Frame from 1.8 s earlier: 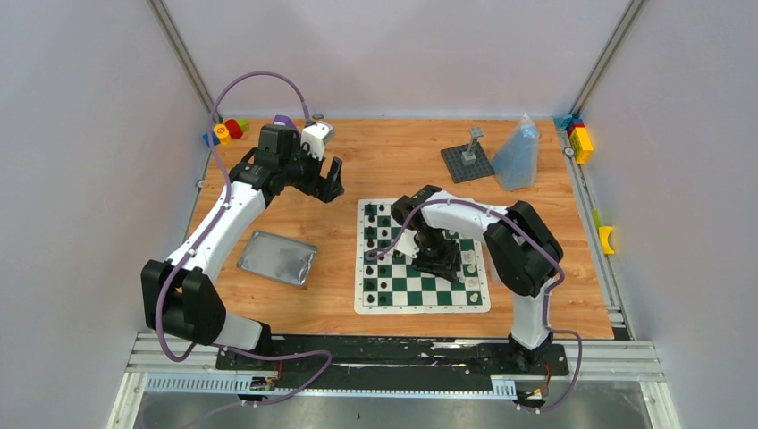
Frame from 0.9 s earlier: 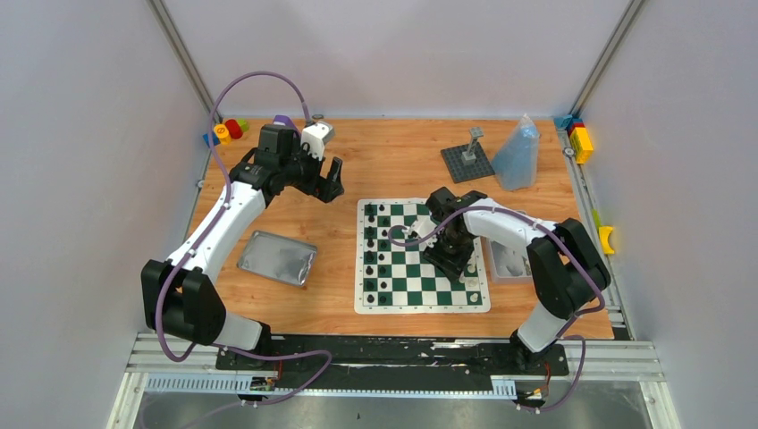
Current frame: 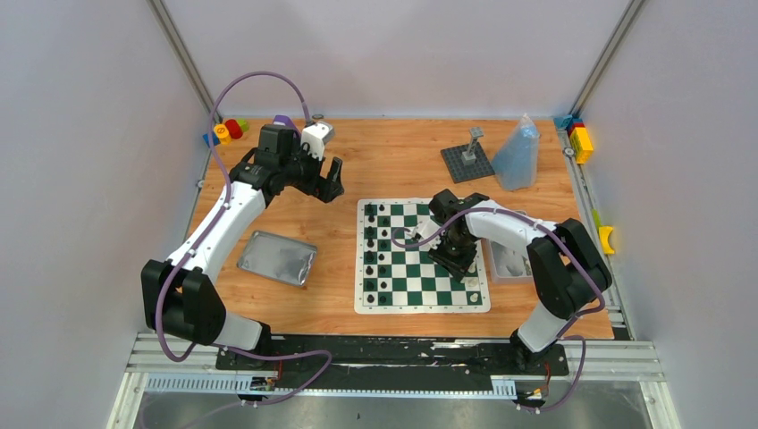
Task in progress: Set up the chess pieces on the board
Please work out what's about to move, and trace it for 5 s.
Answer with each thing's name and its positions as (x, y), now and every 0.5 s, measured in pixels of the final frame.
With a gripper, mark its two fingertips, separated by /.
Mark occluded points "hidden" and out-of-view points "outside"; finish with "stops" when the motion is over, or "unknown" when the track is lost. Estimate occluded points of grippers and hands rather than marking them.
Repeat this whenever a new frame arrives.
robot's right gripper: (458, 280)/(461, 273) (460, 278)/(462, 276) (457, 271)/(458, 269) (451, 242)/(452, 240) (453, 240)/(454, 238) (452, 241)/(453, 239) (453, 242)/(454, 241) (451, 243)/(452, 241) (449, 241)/(456, 230) (497, 214)/(511, 208) (510, 237)/(522, 233)

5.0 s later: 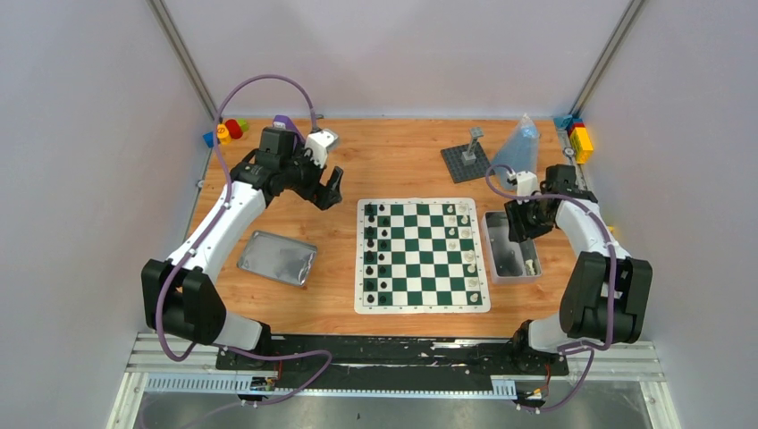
robot's left gripper: (317, 181)/(340, 198) (316, 198)/(335, 218) (317, 192)/(335, 211) (320, 192)/(338, 210) (320, 190)/(339, 208) (318, 190)/(337, 209) (316, 193)/(335, 212) (313, 193)/(333, 212) (297, 185)/(322, 201) (289, 179)/(316, 195) (288, 180)/(315, 196)
robot's right gripper: (510, 238)/(522, 234) (511, 268)/(521, 261) (498, 255)/(511, 245) (494, 242)/(506, 231) (490, 240)/(498, 228) (488, 238)/(491, 232) (492, 239)/(492, 238) (498, 243)/(499, 241) (460, 250)/(460, 248) (451, 262)/(450, 260) (451, 267)/(447, 258)

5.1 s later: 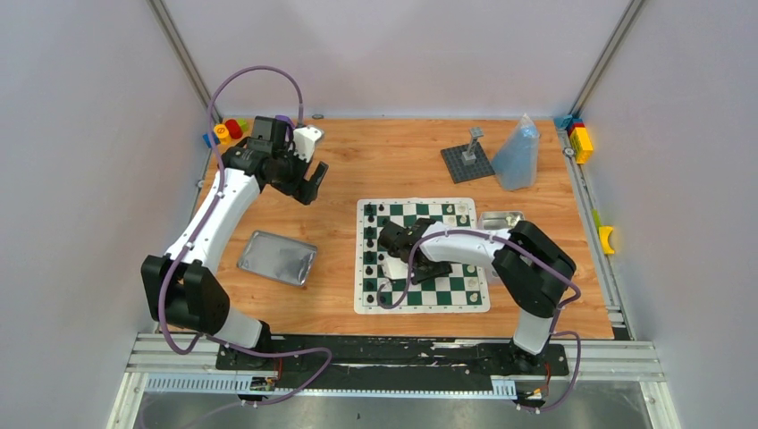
white chess pawn: hidden (444, 268) (444, 268) hidden hidden hidden hidden (454, 256) stops
robot's right gripper: (449, 267)/(446, 256) (440, 259)/(443, 242) (438, 269)/(442, 255) (440, 269)/(444, 260) (444, 264)/(445, 262) (450, 257)/(451, 255) (452, 256)/(453, 253) (452, 257)/(456, 250) (478, 225)/(487, 217) (505, 254)/(517, 248) (509, 264)/(514, 261)

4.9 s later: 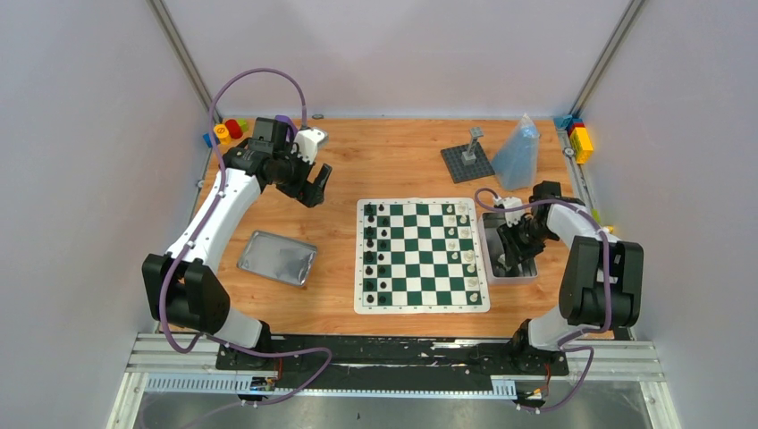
robot's left gripper: (297, 184)/(322, 200) (299, 185)/(324, 201) (313, 185)/(335, 201) (314, 185)/(336, 200) (314, 185)/(336, 201) (314, 185)/(336, 200) (302, 181)/(327, 194) (284, 178)/(311, 190) stops
robot's right gripper: (507, 265)/(515, 261) (513, 254)/(513, 254) (504, 261)/(518, 249) (505, 275)/(516, 260) (503, 265)/(509, 258) (505, 253)/(507, 251) (465, 247)/(465, 243) (458, 271)/(457, 267) (460, 283)/(459, 280) stops

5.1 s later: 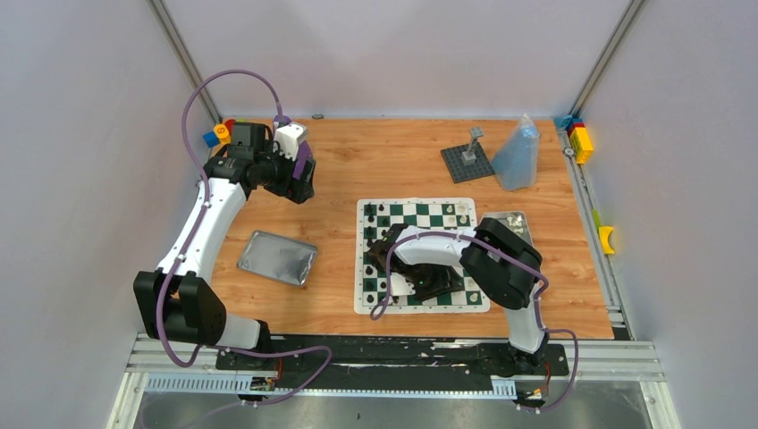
robot's right gripper: (462, 288)/(459, 280) (449, 289)/(447, 275) (450, 292)/(454, 277) (451, 295)/(455, 281) (454, 292)/(457, 284) (455, 283)/(457, 280) (463, 240)/(464, 237) (468, 238)/(469, 235) (466, 240)/(468, 237) (466, 243)/(467, 240) (462, 241)/(469, 232)

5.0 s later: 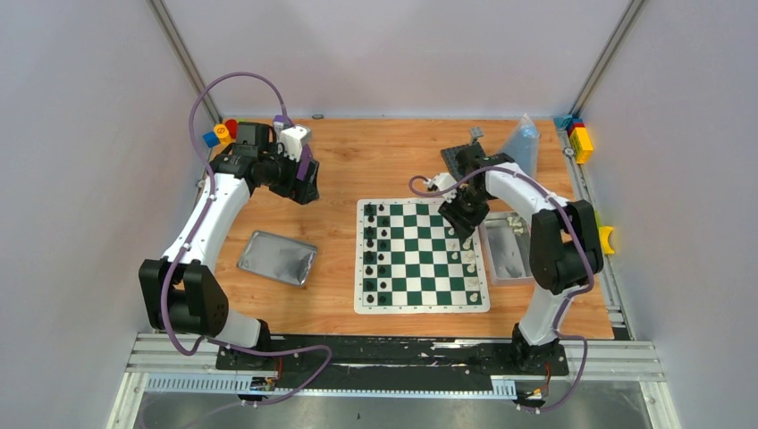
robot's right gripper: (463, 239)/(470, 229) (505, 213)/(515, 207) (507, 223)/(515, 220) (506, 220)/(513, 217) (505, 224)/(511, 222) (507, 221)/(512, 219) (511, 219)/(513, 218) (513, 226)/(514, 226) (508, 238)/(514, 235) (511, 236)/(520, 232) (519, 232)/(525, 229)

